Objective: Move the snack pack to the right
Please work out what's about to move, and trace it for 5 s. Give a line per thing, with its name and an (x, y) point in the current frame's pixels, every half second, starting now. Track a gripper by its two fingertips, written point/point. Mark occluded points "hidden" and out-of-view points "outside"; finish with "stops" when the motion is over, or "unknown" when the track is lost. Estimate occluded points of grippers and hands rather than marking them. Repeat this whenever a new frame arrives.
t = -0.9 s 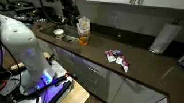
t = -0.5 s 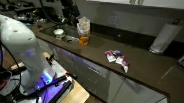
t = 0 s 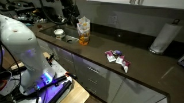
gripper: (77, 23)/(71, 23) (80, 24)/(73, 24) (80, 25)/(73, 24) (84, 27)/(76, 26) (85, 28)/(79, 27) (85, 29)/(82, 29) (86, 30)/(86, 30) (87, 30)/(85, 30) (87, 28)/(81, 28) (86, 28)/(82, 28) (84, 29)/(84, 29)

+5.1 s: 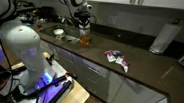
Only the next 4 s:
orange and white snack bag: (85, 31) (86, 33) (88, 34) (89, 35) (89, 35) (90, 36) (91, 38) (91, 40) (91, 41)
gripper: (84, 29)/(84, 29) (88, 30)/(88, 30) (91, 30)/(90, 30) (93, 32)/(92, 32) (92, 32)/(92, 32) (93, 34)/(93, 34) (92, 36)/(92, 36) (92, 37)/(90, 36) (93, 36)/(86, 34)

